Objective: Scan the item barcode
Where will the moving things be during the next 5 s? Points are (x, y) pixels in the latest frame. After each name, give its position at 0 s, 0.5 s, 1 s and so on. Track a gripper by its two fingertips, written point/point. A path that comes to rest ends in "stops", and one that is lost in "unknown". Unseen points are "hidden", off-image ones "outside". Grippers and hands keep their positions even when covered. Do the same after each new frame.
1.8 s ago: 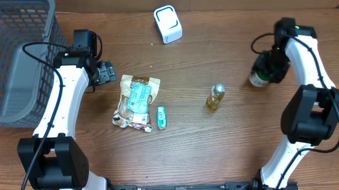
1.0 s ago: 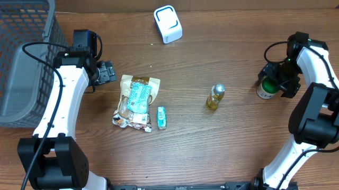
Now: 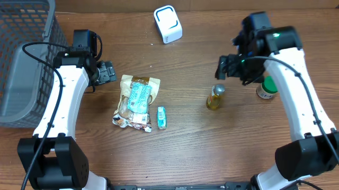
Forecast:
yellow bottle with silver cap: (215, 97) (215, 97) (215, 97) (212, 97) (206, 97) (199, 98) (196, 98) stops
robot's right gripper: (217, 77)/(241, 80) (207, 92)/(228, 91) (210, 94)/(224, 93) (210, 93)/(219, 93) (202, 93)/(210, 93) (195, 95)/(203, 95) (189, 95)/(209, 95) (186, 95)/(211, 95) stops

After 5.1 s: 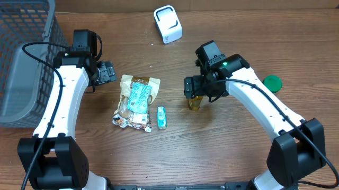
flat teal packet: (139, 98) (139, 98) (139, 98) (139, 98) (139, 98) (139, 98) (138, 98) (138, 98) (138, 98) (137, 98) (156, 87)
robot's right gripper: (186, 93)/(210, 93) (189, 79)/(209, 79) (170, 76)/(183, 75) (146, 89)/(158, 88) (140, 99)/(151, 99) (138, 100)/(153, 101) (137, 100)/(153, 101) (135, 100)/(153, 103) (139, 99)/(147, 101) (142, 99)/(142, 99) (158, 84)/(158, 84)

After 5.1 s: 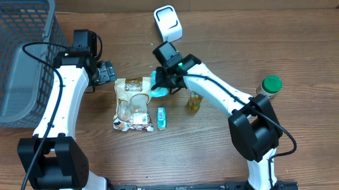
flat teal packet: (160, 84) (166, 90) stops
robot's right gripper: (163, 82)/(163, 82) (168, 84)/(170, 84) (168, 87)/(174, 87) (163, 90)/(169, 89) (163, 94)/(170, 92) (155, 82)/(164, 80) (155, 76)/(164, 74) (163, 82)/(170, 81) (160, 65)/(170, 63) (176, 54)/(188, 53) (205, 41)/(233, 45)

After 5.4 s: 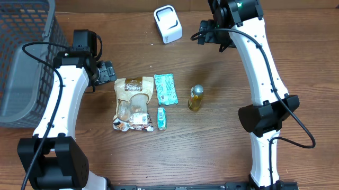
robot's right gripper: (206, 41)/(234, 45) (206, 41)/(234, 45) (206, 41)/(234, 45) (206, 41)/(234, 45) (206, 41)/(234, 45) (206, 41)/(234, 45) (206, 41)/(234, 45) (206, 41)/(234, 45) (205, 37)/(233, 42) (205, 45)/(213, 47) (208, 52)/(227, 55)

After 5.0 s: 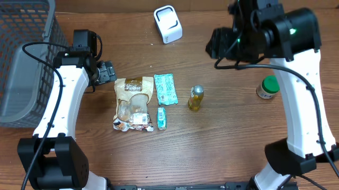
robot's right gripper: (208, 52)/(227, 55) (187, 86)/(213, 88) (185, 92)/(210, 94) (187, 92)/(207, 93) (187, 91)/(207, 92) (191, 93)/(205, 94) (192, 94)/(205, 95) (192, 94)/(205, 95) (194, 94)/(202, 94) (197, 89)/(205, 90) (200, 86)/(205, 87)

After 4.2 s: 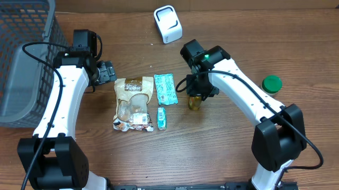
yellow bottle with silver cap: (196, 98) (194, 96) (193, 95) (193, 100) (193, 104) stops
robot's right gripper: (195, 94)/(203, 95) (199, 84)/(206, 85) (199, 89)/(204, 90) (195, 97)/(199, 97) (203, 98)/(205, 97) stops

